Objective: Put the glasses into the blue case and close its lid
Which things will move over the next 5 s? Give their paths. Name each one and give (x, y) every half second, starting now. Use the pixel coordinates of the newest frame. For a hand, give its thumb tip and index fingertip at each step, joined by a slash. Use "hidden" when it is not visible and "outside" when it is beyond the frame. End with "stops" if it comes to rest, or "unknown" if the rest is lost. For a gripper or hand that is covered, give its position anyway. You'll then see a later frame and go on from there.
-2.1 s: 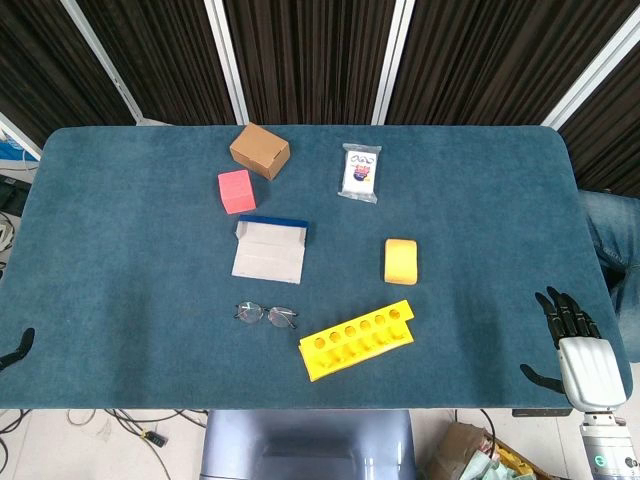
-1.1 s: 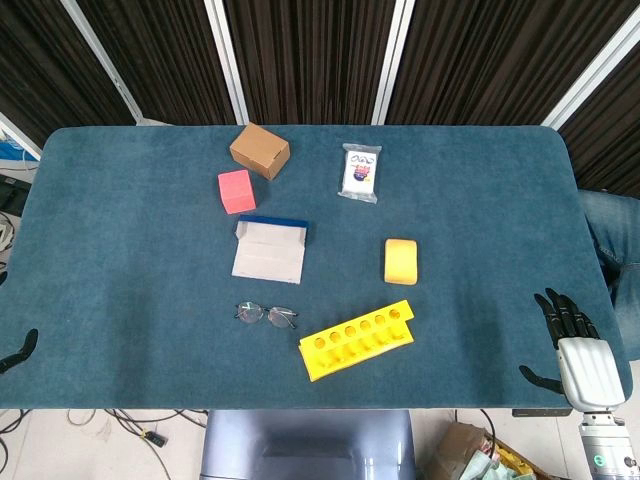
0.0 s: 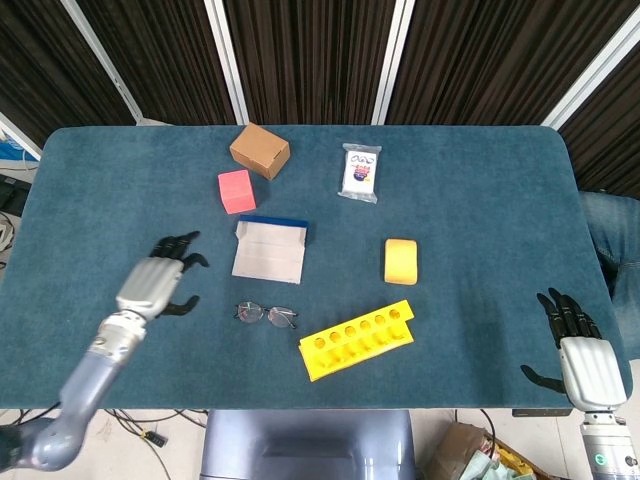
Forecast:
wire-rimmed glasses: (266, 315) (266, 315) (266, 315) (266, 315) (266, 315) (266, 315) (266, 315) (265, 314) (265, 314) (262, 312) (261, 299)
left robot hand: (197, 298)/(207, 265) (240, 304)/(246, 284) (256, 311)/(260, 294) (263, 313)/(266, 301) (266, 313)/(268, 304) (265, 312)/(267, 306) (265, 311)/(266, 307) (265, 311)/(266, 307) (265, 311)/(266, 307) (263, 308)/(264, 304) (261, 295)/(262, 291)

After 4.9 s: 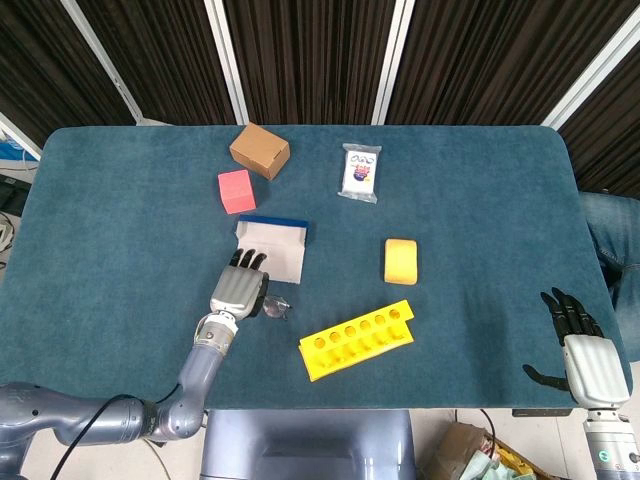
wire-rimmed glasses: (261, 304) (264, 274) (267, 258) (271, 250) (272, 245) stops
left robot hand: (261, 300)/(262, 296) (263, 270)/(265, 265) (266, 255)/(267, 250) (269, 247)/(270, 242) (270, 243)/(271, 238) (271, 243)/(272, 238) (272, 244)/(274, 232) (271, 247)/(275, 219) (257, 267)/(265, 231) (258, 274)/(264, 237) (264, 277)/(270, 241)

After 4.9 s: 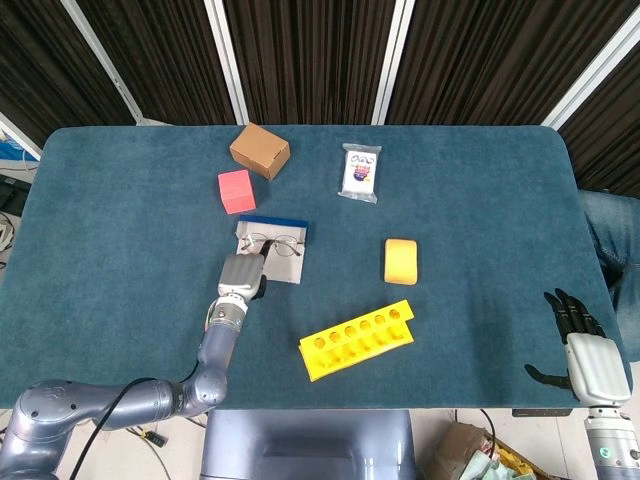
left robot hand: (264, 277)/(270, 241) (265, 277)/(270, 241) (264, 274)/(269, 239) (262, 270)/(265, 235) (262, 264)/(265, 230) (263, 260)/(267, 227) (264, 262)/(269, 227) (259, 275)/(266, 234) (243, 288)/(253, 239) (253, 285)/(266, 245) (255, 284)/(269, 241)

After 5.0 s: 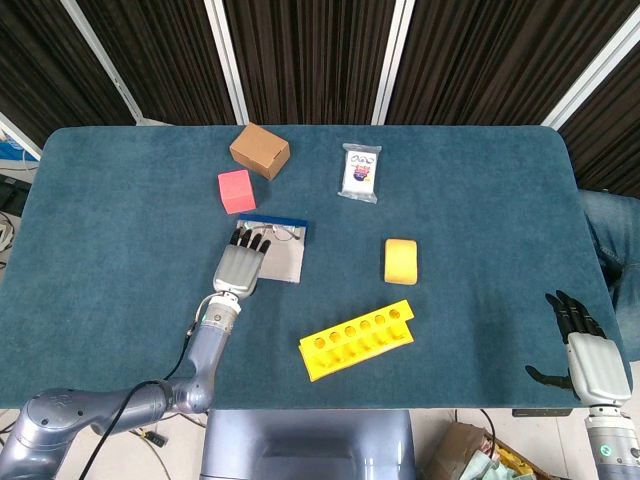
wire-rimmed glasses: (270, 232) (270, 232) (271, 229) (272, 225) (273, 222) (273, 222) (273, 222) (273, 222) (274, 224) (260, 246) (253, 262)
blue glasses case: (270, 248) (270, 248) (271, 245) (273, 236) (274, 231) (275, 231) (275, 231) (275, 230) (274, 233) (260, 252) (255, 263)
left robot hand: (255, 284)/(269, 241) (259, 281)/(273, 240) (261, 275)/(274, 239) (264, 264)/(276, 233) (267, 256)/(279, 230) (268, 255)/(279, 233) (267, 254)/(276, 235) (265, 253)/(273, 236) (262, 254)/(269, 238) (240, 268)/(245, 252) (235, 273)/(240, 255)

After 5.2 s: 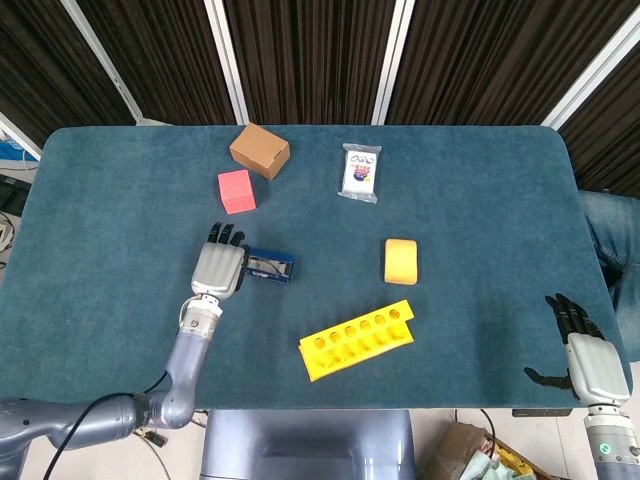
left robot hand: (241, 271)/(247, 252) (242, 258)/(247, 238) (240, 253)/(246, 230) (240, 252)/(249, 210) (237, 259)/(247, 206) (239, 266)/(254, 218) (244, 267)/(262, 225) (243, 266)/(259, 226) (240, 266)/(255, 225) (219, 274)/(231, 223) (159, 300)/(164, 241)

